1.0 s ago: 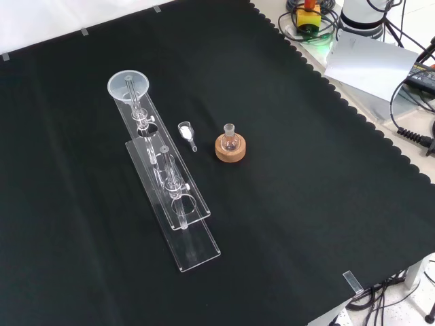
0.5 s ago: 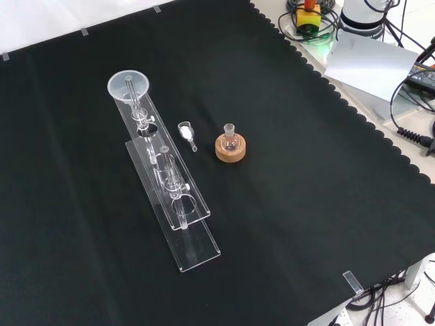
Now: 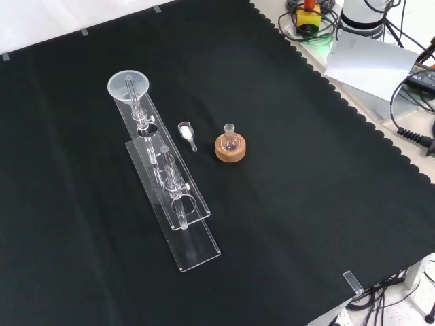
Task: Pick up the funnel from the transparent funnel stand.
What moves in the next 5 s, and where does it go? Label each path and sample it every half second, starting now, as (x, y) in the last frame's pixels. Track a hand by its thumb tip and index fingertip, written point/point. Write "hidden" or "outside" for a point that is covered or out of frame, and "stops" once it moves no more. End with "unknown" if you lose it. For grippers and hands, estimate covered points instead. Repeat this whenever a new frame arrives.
white robot hand: outside outside (162, 8)/(111, 1) (153, 23)/(100, 16) (158, 44)/(99, 39) (161, 61)/(98, 57) (162, 71)/(97, 68) (163, 81)/(95, 79) (164, 88)/(96, 87) (164, 90)/(96, 90) (164, 91)/(94, 93)

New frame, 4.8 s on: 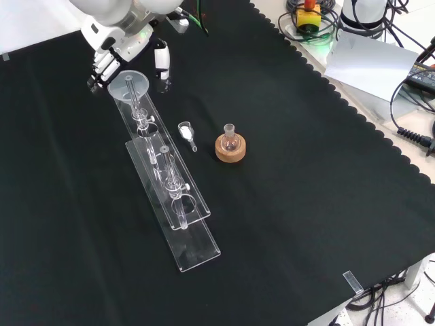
translucent plastic funnel: (129, 89) (129, 89) (130, 89) (133, 88) (134, 87) (134, 77) (133, 83) (132, 88) (132, 88) (134, 86) (137, 80)
white robot hand: (163, 91)/(94, 91) (164, 92)/(94, 95) (165, 91)/(96, 97) (167, 90)/(101, 98) (164, 87)/(102, 94) (164, 77)/(101, 81) (164, 81)/(96, 84) (164, 85)/(92, 88) (164, 89)/(94, 94) (166, 90)/(101, 96) (168, 84)/(107, 88)

